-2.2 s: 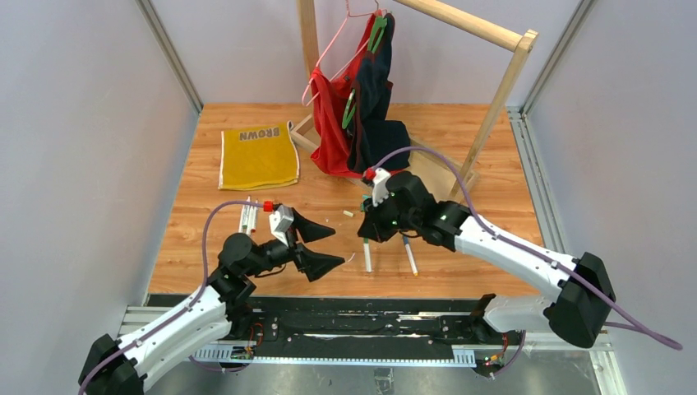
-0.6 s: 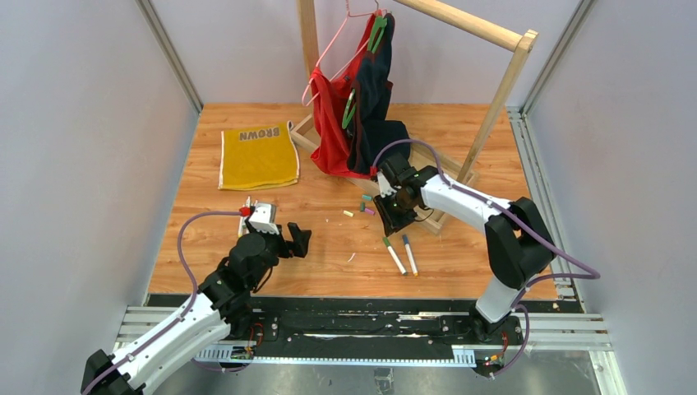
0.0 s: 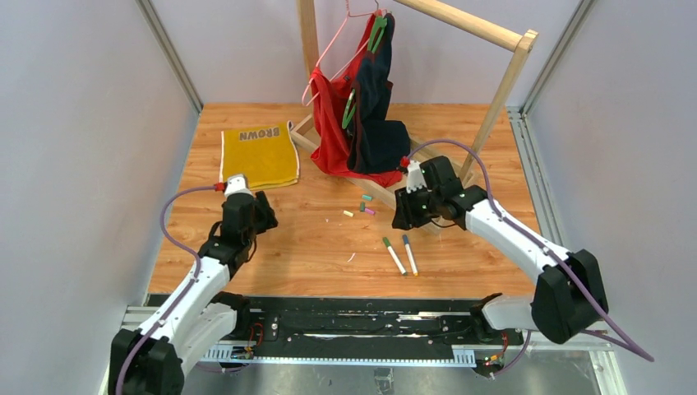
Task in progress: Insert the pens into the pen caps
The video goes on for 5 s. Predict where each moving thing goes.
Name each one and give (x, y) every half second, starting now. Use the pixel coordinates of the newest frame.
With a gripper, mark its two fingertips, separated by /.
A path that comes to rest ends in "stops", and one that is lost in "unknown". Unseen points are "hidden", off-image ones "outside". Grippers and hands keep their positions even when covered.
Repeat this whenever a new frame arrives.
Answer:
white pen with yellow tip: hidden hidden hidden hidden hidden hidden (297, 207) (344, 228) (350, 234) stops
robot's left gripper: (253, 216)/(272, 210) (236, 230)/(247, 224) (233, 233)/(241, 227) (235, 234)/(242, 229) (237, 231)/(241, 228) (238, 230)/(241, 228) (296, 219)/(298, 219) (343, 245)/(345, 247) (342, 248)/(343, 249) (342, 249)/(344, 251) (344, 245)/(352, 251)
robot's right gripper: (393, 225)/(400, 222) (388, 220)/(394, 217) (388, 220)/(393, 218) (387, 221)/(392, 218) (388, 220)/(393, 218) (387, 220)/(392, 218) (379, 222)/(385, 219) (362, 224)/(369, 220) (358, 222)/(364, 218) (352, 223)/(353, 222) (349, 225)/(350, 224)

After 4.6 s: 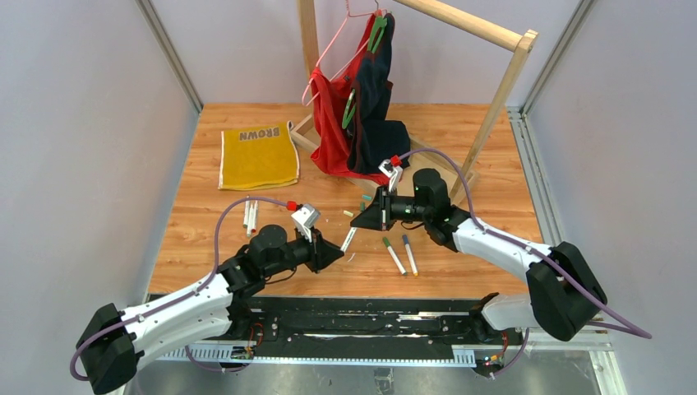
white pen with yellow tip: (350, 237) (350, 236) (322, 213) (298, 207) (296, 208) (295, 210) (295, 210) (295, 210) (309, 217) (337, 253) (354, 285)
pale yellow pen cap: (348, 213) (348, 213) (348, 213) (348, 213) hidden hidden hidden hidden hidden (376, 279) (379, 285)
robot's left gripper: (342, 250)/(343, 251) (348, 248)/(351, 250) (325, 227)/(327, 228) (300, 219)/(302, 219) (298, 219)/(301, 219) (298, 219)/(301, 220) (299, 220)/(301, 220) (299, 220)/(301, 220) (306, 224)/(308, 225) (343, 262)/(344, 264) (356, 298)/(357, 301)
robot's right gripper: (351, 223)/(352, 223) (349, 225)/(350, 224) (363, 218)/(371, 214) (350, 218)/(359, 213) (344, 213)/(352, 208) (340, 218)/(347, 214) (339, 222)/(345, 218) (341, 223)/(346, 220) (354, 235)/(354, 235) (377, 269)/(378, 268) (386, 287)/(386, 286)

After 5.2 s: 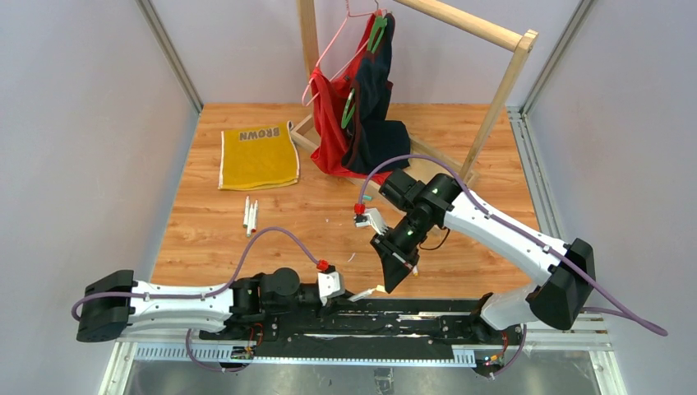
pale yellow pen cap: (381, 289) (381, 290) (381, 291) (383, 292) (383, 293) (382, 294) (380, 298) (378, 305) stops
robot's right gripper: (387, 289)/(388, 289) (387, 291)/(387, 290) (387, 293)/(388, 292) (390, 294)/(390, 293) (390, 294)/(390, 293) (388, 295)/(389, 294) (387, 295)/(388, 294) (383, 304)/(384, 304) (380, 307)/(380, 307) (378, 306)/(379, 306) (375, 299)/(375, 299)

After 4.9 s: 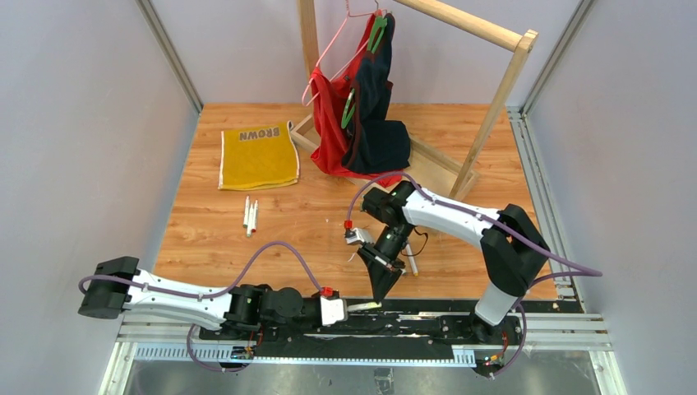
white pen with yellow tip: (360, 308) (365, 299) (358, 267) (356, 261) (356, 263) (355, 263) (355, 263) (355, 263) (354, 266) (349, 271) (343, 275)
pale yellow pen cap: (376, 304) (380, 296) (370, 257) (367, 250) (367, 252) (365, 253) hidden hidden hidden hidden hidden
robot's left gripper: (354, 307)/(354, 311) (361, 300)/(361, 304) (354, 273)/(355, 276) (351, 269)/(353, 272) (352, 271)/(353, 273) (351, 270)/(353, 272) (351, 270)/(353, 273) (351, 271)/(353, 273) (350, 273)/(351, 275) (344, 277)/(345, 280) (338, 282)/(339, 284)
robot's right gripper: (376, 300)/(376, 300) (371, 290)/(372, 290) (379, 229)/(389, 224) (369, 231)/(380, 228) (364, 243)/(373, 238) (364, 253)/(369, 250) (361, 254)/(367, 251) (362, 253)/(366, 251) (360, 256)/(363, 255) (355, 263)/(357, 262) (348, 270)/(350, 269)

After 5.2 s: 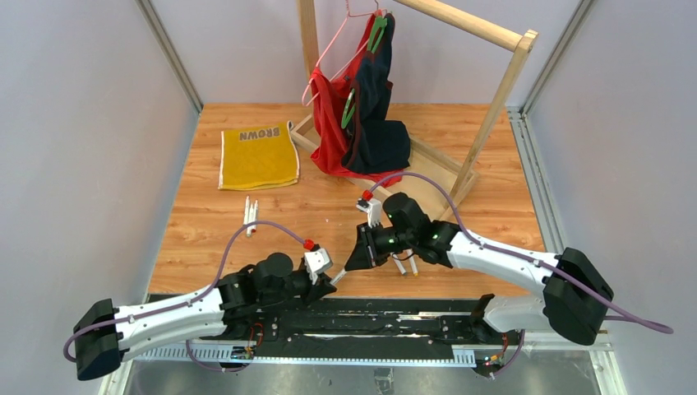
white pen with yellow tip: (340, 276) (355, 266) (371, 256) (382, 250) (389, 251) (377, 261) (353, 283) (342, 293) (335, 300) stops
pale yellow pen cap: hidden hidden hidden hidden hidden (390, 275) (366, 297) (356, 307) (350, 313) stops
robot's left gripper: (336, 282)/(337, 284) (332, 283)/(333, 285) (336, 241)/(350, 263) (288, 212)/(314, 217) (274, 216)/(301, 218) (273, 218)/(300, 219) (267, 218)/(291, 216) (250, 216)/(268, 209) (237, 216)/(251, 210) (236, 215)/(244, 211) (240, 215)/(245, 212)
robot's right gripper: (345, 270)/(347, 269) (342, 271)/(344, 270) (362, 260)/(364, 259) (391, 248)/(394, 247) (395, 251)/(398, 250) (394, 260)/(400, 258) (392, 251)/(404, 246) (394, 242)/(405, 237) stops

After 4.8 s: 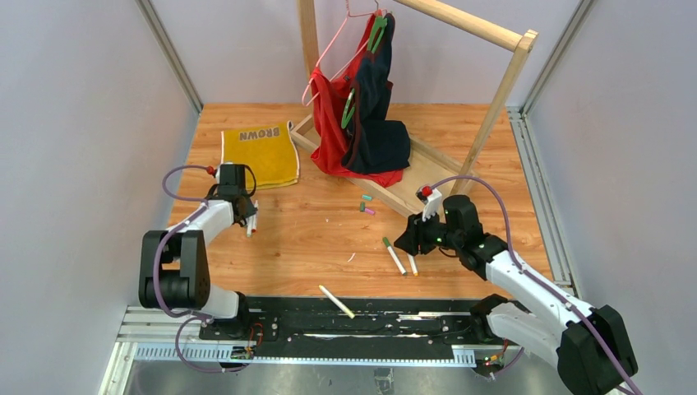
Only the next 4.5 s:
white uncapped pen: (247, 212) (247, 212) (246, 213) (278, 222) (333, 236) (342, 251) (345, 256) stops
robot's left gripper: (240, 214)/(246, 211) (240, 216)/(245, 213) (243, 213)/(245, 213) (255, 203)/(257, 202) (329, 237)/(330, 238) (342, 259)/(343, 261) (344, 259)/(344, 260) (345, 260)/(345, 261) (343, 257)/(349, 269) (348, 268)/(349, 271)
robot's right gripper: (395, 243)/(403, 238) (395, 243)/(403, 238) (396, 243)/(403, 239) (396, 241)/(404, 236) (390, 239)/(401, 232) (361, 247)/(370, 237) (348, 251)/(356, 243) (344, 250)/(347, 248) (342, 249)/(343, 248) (339, 250)/(340, 248)

